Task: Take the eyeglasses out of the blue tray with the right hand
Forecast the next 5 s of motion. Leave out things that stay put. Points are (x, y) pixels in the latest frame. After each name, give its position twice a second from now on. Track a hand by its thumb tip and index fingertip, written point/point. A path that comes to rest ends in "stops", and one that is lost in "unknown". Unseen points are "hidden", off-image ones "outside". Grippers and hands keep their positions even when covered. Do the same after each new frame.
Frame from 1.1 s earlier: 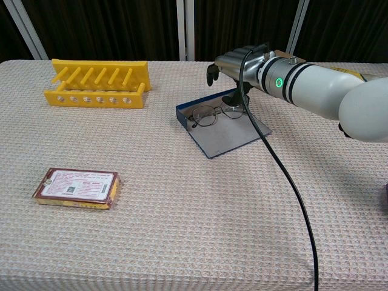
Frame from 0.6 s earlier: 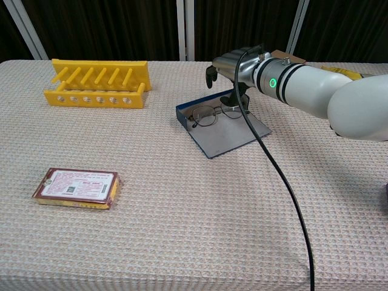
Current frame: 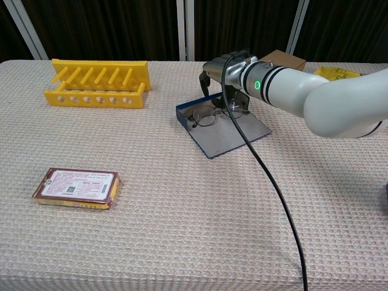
wire-rimmed eyeglasses: (218, 113) (218, 114) (223, 106) (240, 117) (250, 138) (250, 138) (250, 138) (246, 138) (229, 148) (214, 173) (212, 180)
blue tray with grey lining: (221, 123) (220, 124) (223, 116) (231, 114) (231, 118) stops
right robot hand: (213, 101)/(207, 96) (212, 101)/(209, 97) (218, 90)/(214, 85) (228, 88)/(222, 79) (237, 104)/(228, 92) (260, 127)/(249, 117) (250, 136)/(241, 127) (246, 135)/(244, 133) (231, 145)/(228, 142) (231, 153)/(212, 133) (253, 135)/(212, 89)

